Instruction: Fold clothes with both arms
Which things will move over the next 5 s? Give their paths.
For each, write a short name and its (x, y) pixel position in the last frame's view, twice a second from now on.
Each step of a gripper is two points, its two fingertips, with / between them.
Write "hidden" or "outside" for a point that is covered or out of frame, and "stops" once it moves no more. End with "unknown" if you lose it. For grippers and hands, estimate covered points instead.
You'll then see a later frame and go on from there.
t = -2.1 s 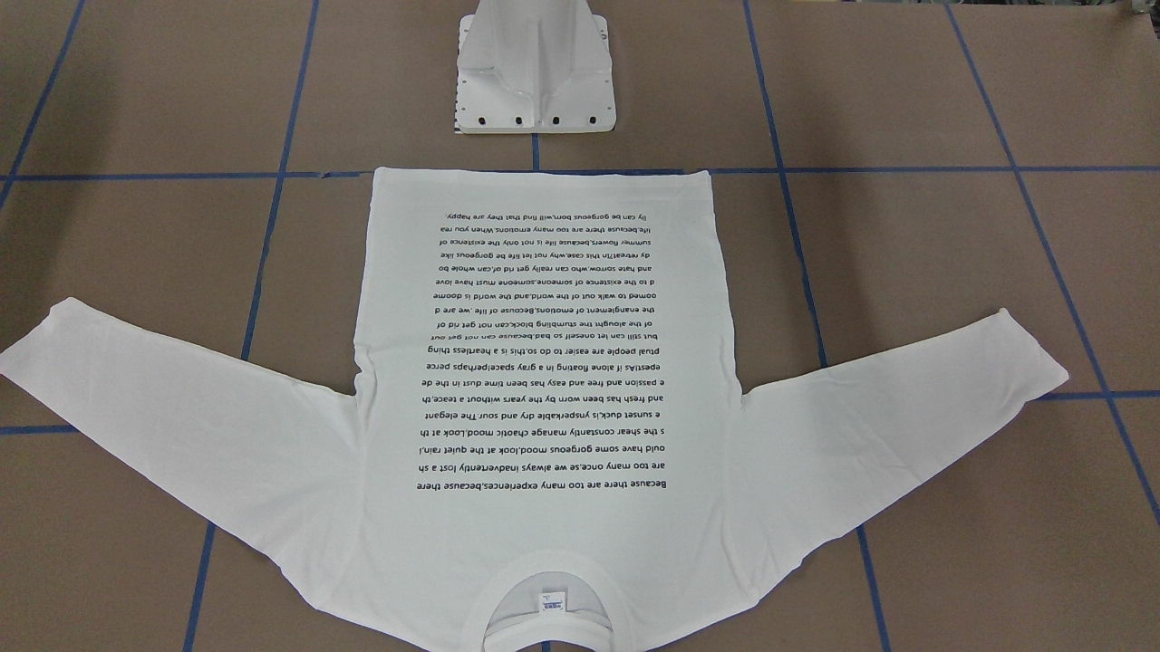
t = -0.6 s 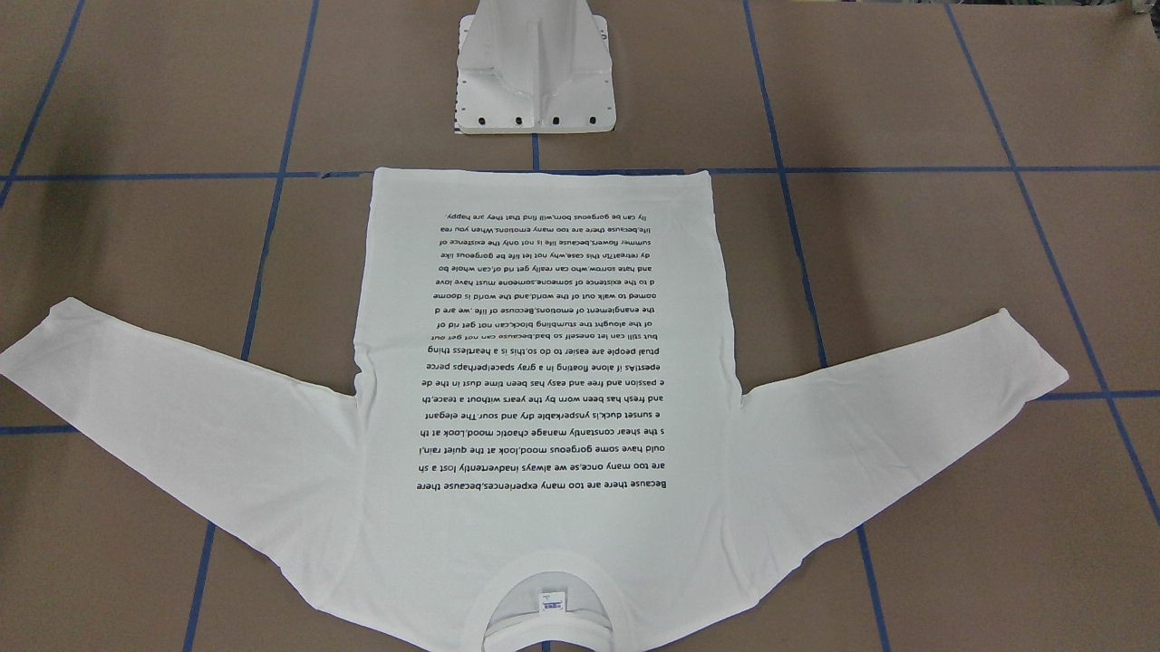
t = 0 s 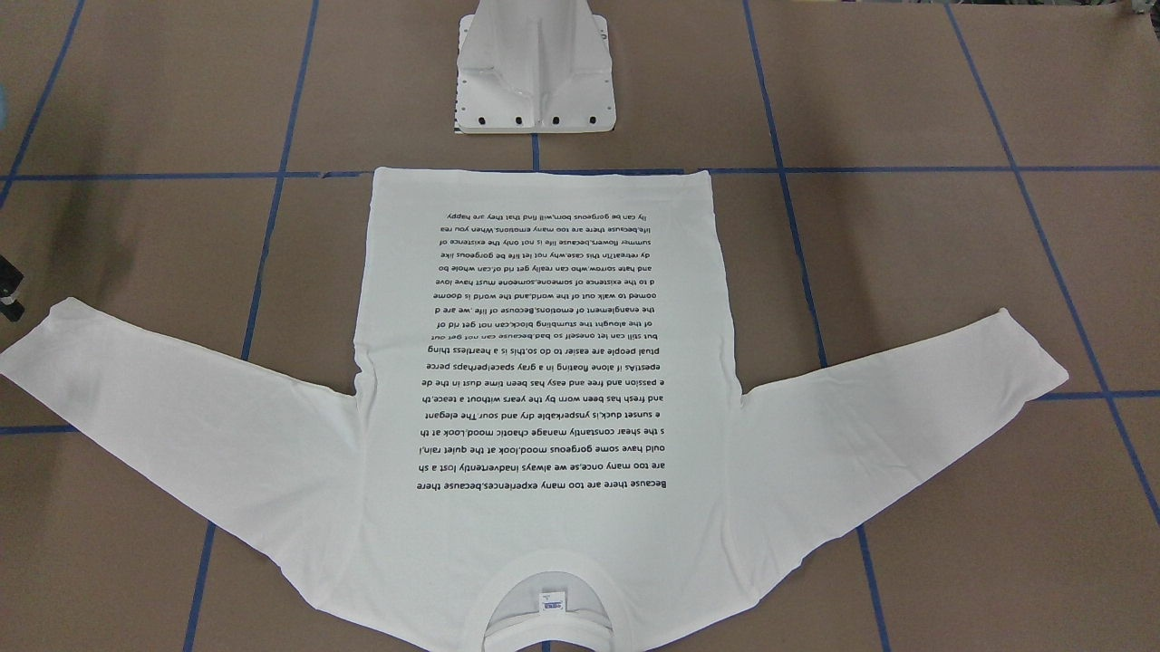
white long-sleeve shirt with text: (540, 427) (540, 427) (540, 427) (540, 427) (540, 427) (540, 427) (543, 427) (548, 427) (553, 427) (560, 427) (570, 427)
robot's right gripper: (18, 318)/outside (26, 341)/outside (31, 355)/outside (34, 362)/outside (32, 363)/outside (29, 366)/outside (34, 362)/(32, 362) (43, 335)/(42, 335) (124, 302)/(122, 302) (315, 343)/(313, 342) (544, 433)/(543, 433)

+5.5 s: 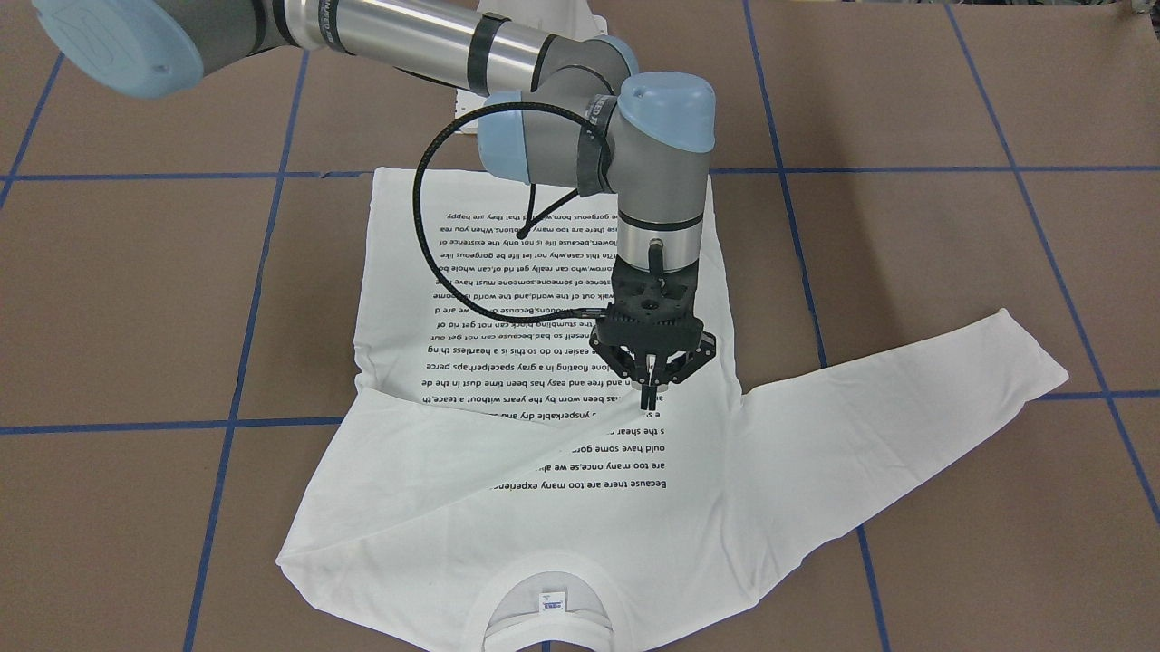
robot's left gripper: outside outside outside outside outside outside outside/(1153, 247) (1122, 302)/(1056, 268) (1064, 311)/(1006, 277) (1044, 319)/(990, 286) (1019, 326)/(992, 310)
robot's right gripper: (649, 406)/(648, 406) (668, 406)/(667, 406) (646, 440)/(643, 440) (666, 455)/(624, 447) (680, 454)/(597, 438) (606, 437)/(520, 427) (403, 403)/(314, 414) (192, 316)/(103, 341) (111, 278)/(22, 302) (86, 270)/outside (83, 268)/outside

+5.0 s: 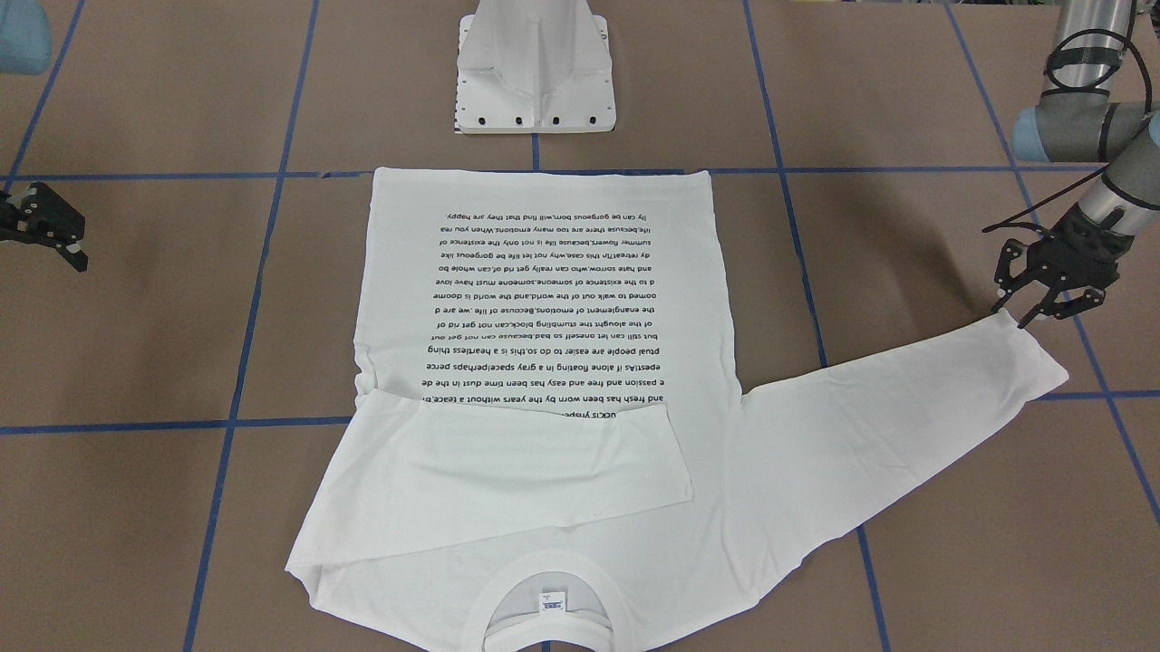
white long-sleeve shirt with text: (582, 427) (582, 427) (582, 427) (582, 427) (582, 427) (579, 428) (569, 428) (558, 429) (548, 427) stops
robot's left gripper: (1019, 326)/(992, 310) (1012, 327)/(988, 312) (1012, 327)/(987, 312) (1011, 326)/(988, 311) (999, 319)/(995, 317) (981, 323)/(980, 322) (924, 355)/(923, 354) (795, 393)/(794, 392) (556, 376)/(555, 375) (459, 328)/(458, 327) (452, 316)/(437, 308)

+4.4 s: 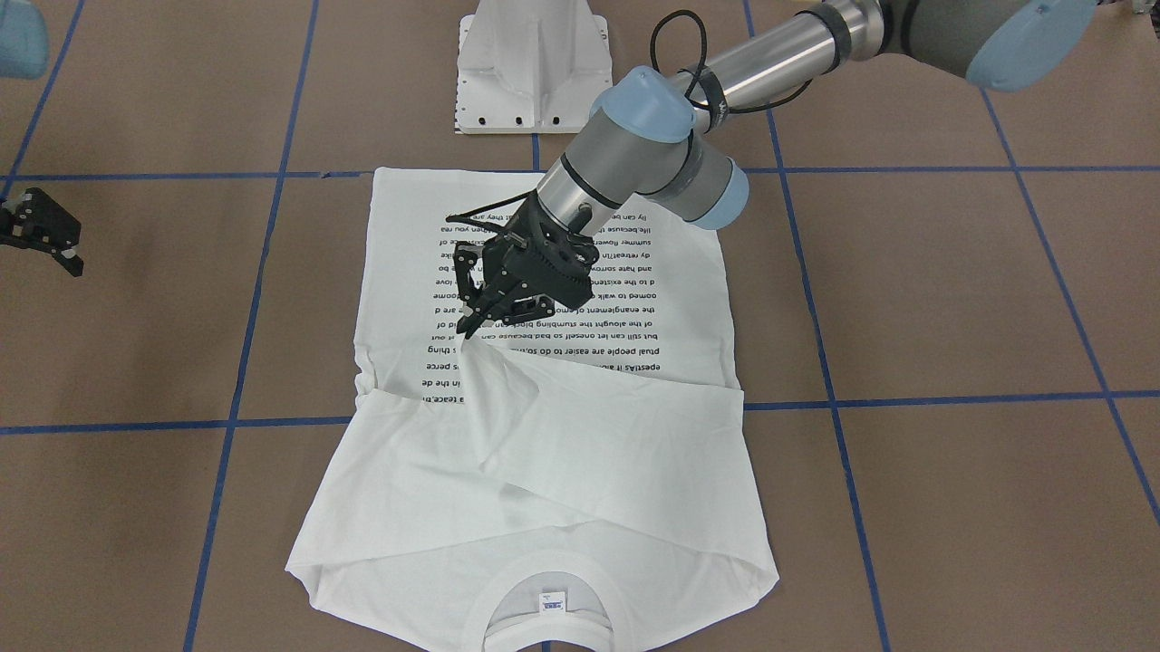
robot's left gripper: (464, 333)/(463, 333) (451, 316)/(442, 311) (506, 323)/(455, 291) (659, 320)/(597, 277) (789, 298)/(728, 249) (809, 295)/(748, 246) stops
robot's right gripper: (78, 272)/outside (78, 274)/outside (113, 289)/(26, 312) (294, 313)/(213, 331) (443, 356)/(365, 361) (537, 393)/(473, 389) (531, 405)/(495, 402) (525, 406)/(493, 404) (518, 407)/(493, 405) (507, 407)/(503, 406) (506, 406)/(506, 406)

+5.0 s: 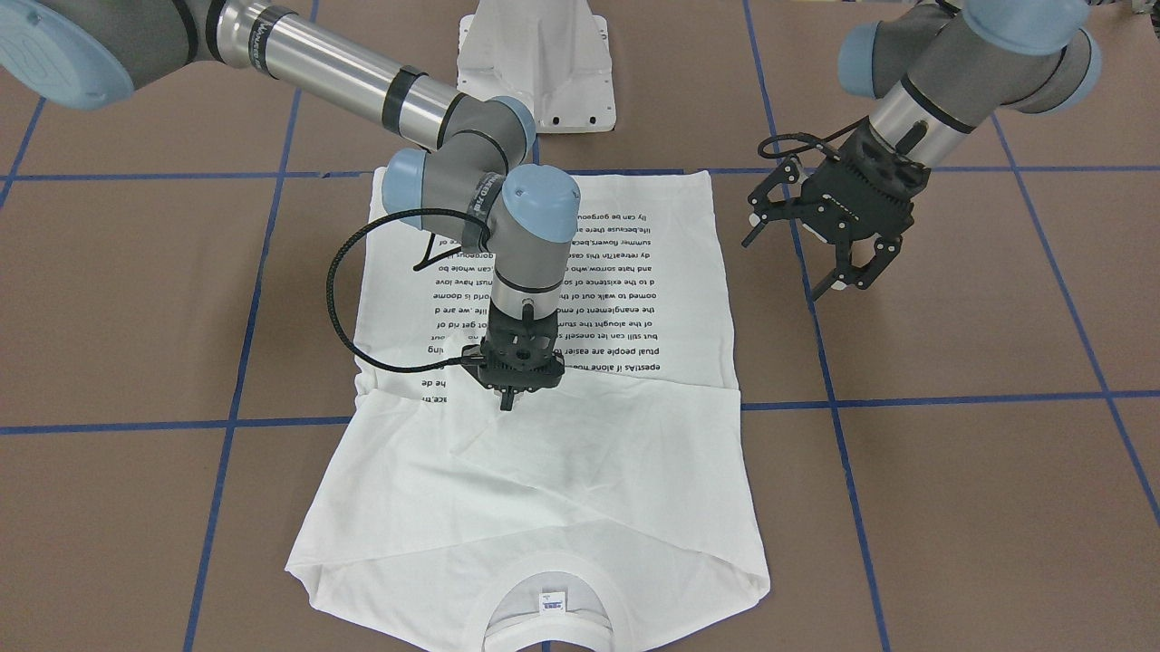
robot's right gripper: (506, 406)/(506, 406) (509, 407)/(508, 407) (505, 407)/(505, 407) (506, 406)/(506, 406) (483, 403)/(483, 403) (433, 401)/(433, 401) (483, 403)/(483, 403) (534, 407)/(497, 404) (532, 406)/(498, 404) (509, 410)/(509, 410) (501, 413)/(501, 413)

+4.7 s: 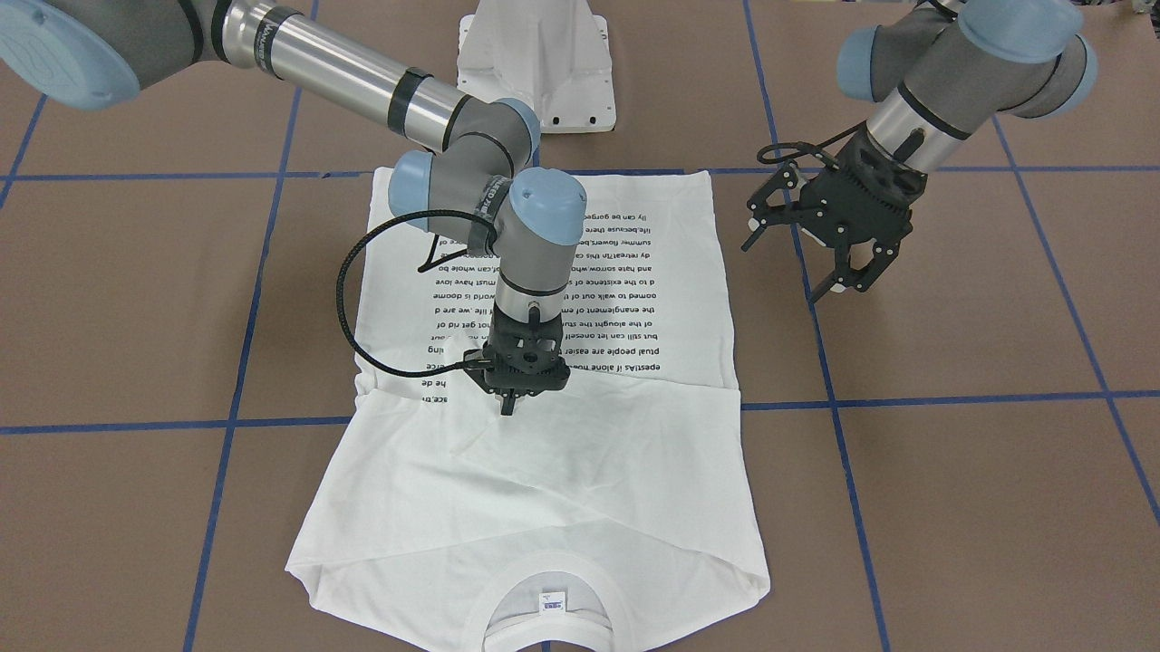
robot's left gripper: (809, 297)/(747, 250) (809, 298)/(747, 251) (809, 298)/(748, 251) (809, 298)/(747, 250) (806, 298)/(741, 257) (763, 257)/(701, 231) (738, 218)/(682, 203) (722, 185)/(671, 175) (713, 178)/(674, 172) stops
robot's right gripper: (506, 411)/(506, 411) (494, 413)/(494, 413) (501, 412)/(498, 412) (517, 408)/(495, 407) (498, 369)/(460, 369) (445, 245)/(380, 246) (427, 191)/(365, 192) stops

